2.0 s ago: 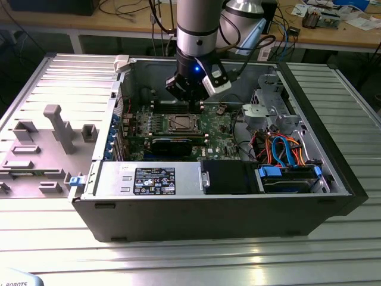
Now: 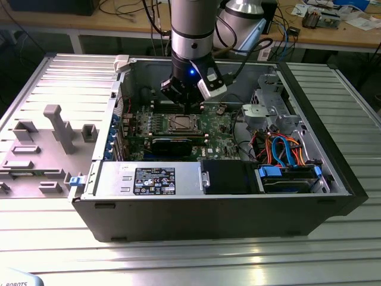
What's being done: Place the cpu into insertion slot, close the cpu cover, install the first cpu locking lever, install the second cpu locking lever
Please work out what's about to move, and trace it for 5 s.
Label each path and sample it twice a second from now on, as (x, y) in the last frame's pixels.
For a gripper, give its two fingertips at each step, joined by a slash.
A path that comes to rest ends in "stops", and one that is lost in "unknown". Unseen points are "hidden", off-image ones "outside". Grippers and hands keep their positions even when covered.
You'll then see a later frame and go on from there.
gripper: (187, 112)/(187, 112) (188, 112)/(187, 112) (186, 115)/(186, 115) (184, 121)/(184, 121) (178, 124)/(178, 124) (176, 127)/(176, 127) (174, 129)/(174, 129) (173, 130)/(173, 130) (171, 131)/(171, 131) stops

